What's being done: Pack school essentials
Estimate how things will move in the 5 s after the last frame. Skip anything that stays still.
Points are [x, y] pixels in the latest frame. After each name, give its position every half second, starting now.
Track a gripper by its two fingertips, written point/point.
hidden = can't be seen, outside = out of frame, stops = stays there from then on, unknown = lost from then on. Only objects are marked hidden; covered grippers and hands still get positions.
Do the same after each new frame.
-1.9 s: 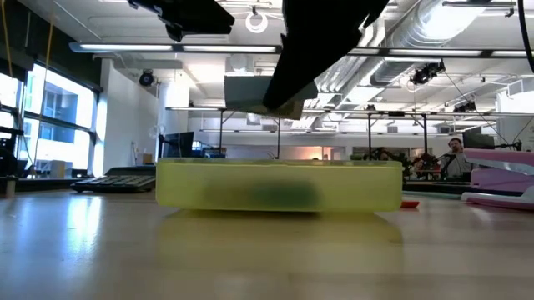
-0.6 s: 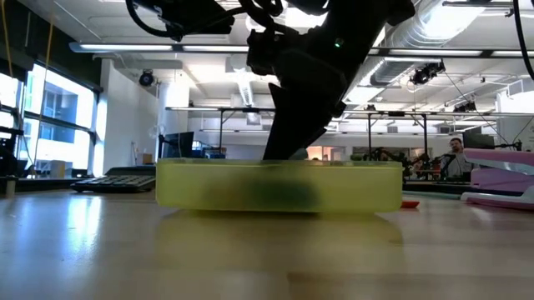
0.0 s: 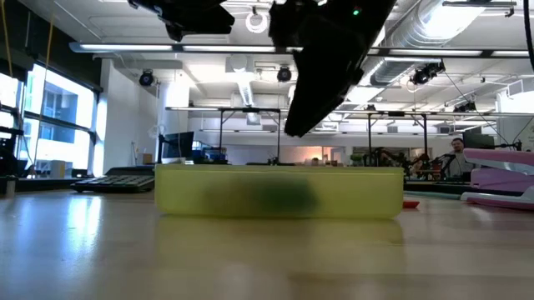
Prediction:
robot's left gripper: [231, 29]/[233, 22] [231, 29]/[233, 22] [231, 29]/[233, 22] [231, 29]/[233, 22] [230, 30]/[233, 22] [223, 38]/[225, 30] [223, 34]/[224, 25] stops
robot's right gripper: [289, 133]/[299, 135] [327, 85]/[337, 82] [379, 86]/[388, 78] [431, 129]/[442, 114] [408, 149]/[438, 141] [391, 168]/[416, 164] [386, 180]/[416, 177] [387, 203]/[414, 196] [395, 219]/[416, 214] [399, 216]/[417, 214] [405, 216]/[413, 214]

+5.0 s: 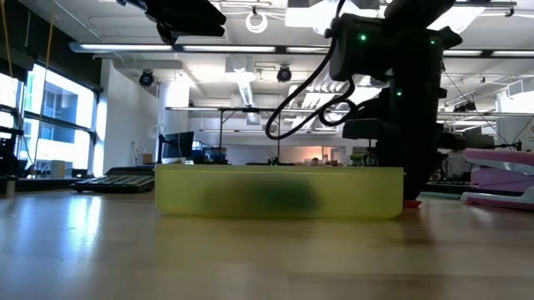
small red eraser cap: [407, 203] [413, 191] [382, 154] [350, 145] [341, 176] [338, 202] stops
robot's left gripper: [224, 32]/[225, 23] [224, 32]/[225, 23] [224, 32]/[225, 23] [224, 32]/[225, 22] [224, 32]/[225, 22] [224, 32]/[225, 22] [223, 35]/[224, 26] [226, 42]/[228, 37] [225, 57]/[231, 54] [241, 58]/[247, 55] [254, 113]/[256, 113]
robot's right gripper: [405, 216]/[413, 214] [404, 198]/[411, 197] [387, 159]/[395, 161] [335, 123]/[342, 130] [337, 161]/[345, 167] [334, 159]/[349, 169] [338, 134]/[348, 145] [345, 103]/[354, 117] [345, 103]/[353, 117] [344, 106]/[352, 119] [348, 108]/[356, 121]

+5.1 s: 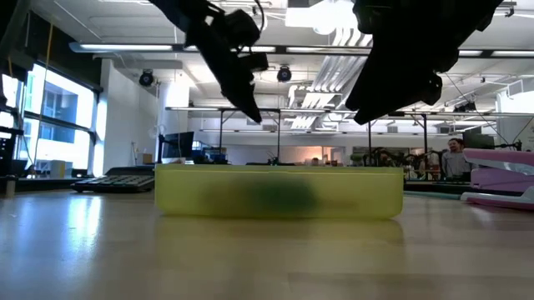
robot's left gripper: [257, 120]/[258, 121] [264, 146]/[262, 149] [261, 148]/[260, 151] [265, 154]/[265, 157] [266, 179]/[265, 183] [263, 186]/[262, 188] [264, 187]/[264, 189] [262, 190]/[261, 190] [262, 190]/[262, 190] [258, 168]/[258, 168] [262, 129]/[262, 129]
robot's right gripper: [349, 109]/[357, 122] [356, 103]/[363, 113] [357, 94]/[364, 100] [356, 97]/[364, 102] [355, 96]/[363, 101] [355, 96]/[363, 101] [355, 96]/[363, 101] [355, 96]/[362, 101] [355, 96]/[363, 101] [362, 75]/[369, 83] [372, 61]/[376, 72]

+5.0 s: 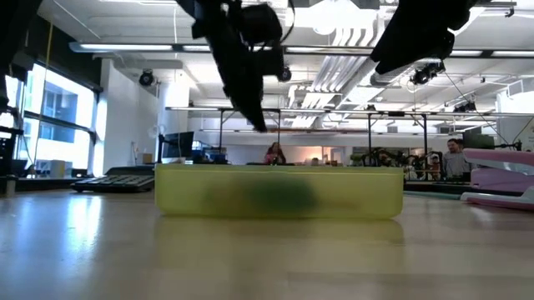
orange pencil with red cap: [292, 133] [285, 121] [279, 106] [273, 107] [269, 133] [270, 150] [267, 162] [253, 159] stops
robot's left gripper: [262, 129]/[262, 129] [238, 111]/[238, 110] [208, 95]/[208, 95] [200, 98]/[200, 98] [194, 139]/[194, 139] [202, 153]/[203, 152] [199, 155]/[201, 152] [197, 156]/[201, 150] [217, 127]/[217, 121] [185, 49]/[185, 43] [148, 87]/[147, 84]
robot's right gripper: [372, 61]/[376, 72] [381, 45]/[385, 59] [380, 34]/[383, 48] [381, 30]/[383, 44] [380, 29]/[382, 43] [380, 29]/[382, 43] [380, 29]/[382, 43] [380, 29]/[382, 43] [377, 23]/[377, 37] [359, 17]/[357, 29] [331, 29]/[327, 41]

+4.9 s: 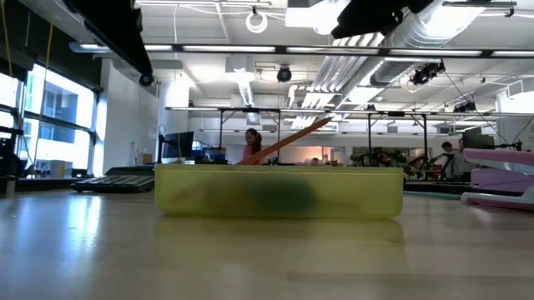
orange pencil with red cap: [253, 159] [253, 159] [253, 159] [254, 172] [256, 189] [257, 205] stops
robot's left gripper: [150, 76]/[149, 73] [165, 88]/[165, 86] [182, 83]/[182, 81] stops
robot's right gripper: [337, 24]/[333, 36] [310, 64]/[308, 72] [294, 72]/[291, 80] [310, 133]/[301, 136] [334, 126]/[320, 135] [330, 137]/[321, 139] [328, 112]/[325, 109] [351, 106]/[354, 105] [386, 161]/[392, 159] [395, 172]/[403, 171] [402, 187]/[411, 186]

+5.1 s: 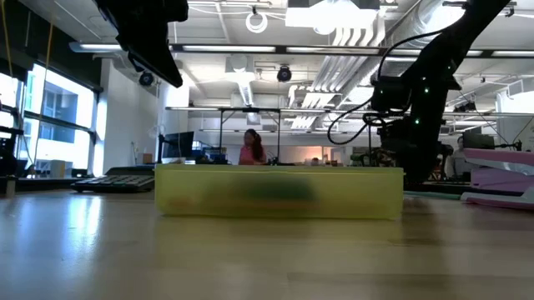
green pencil with orange cap: [429, 195] [429, 195] [429, 195] [388, 159] [348, 123] [307, 87] [282, 112] [285, 148] [287, 162] [277, 205] [277, 205]
robot's right gripper: [405, 190]/[414, 189] [412, 202]/[417, 202] [414, 200]/[414, 200] [401, 173]/[401, 173] [334, 98]/[335, 99] [298, 80]/[298, 81] [272, 107]/[272, 107] [279, 146]/[279, 147] [288, 155]/[287, 157] [288, 143]/[286, 151] [311, 93]/[310, 100]

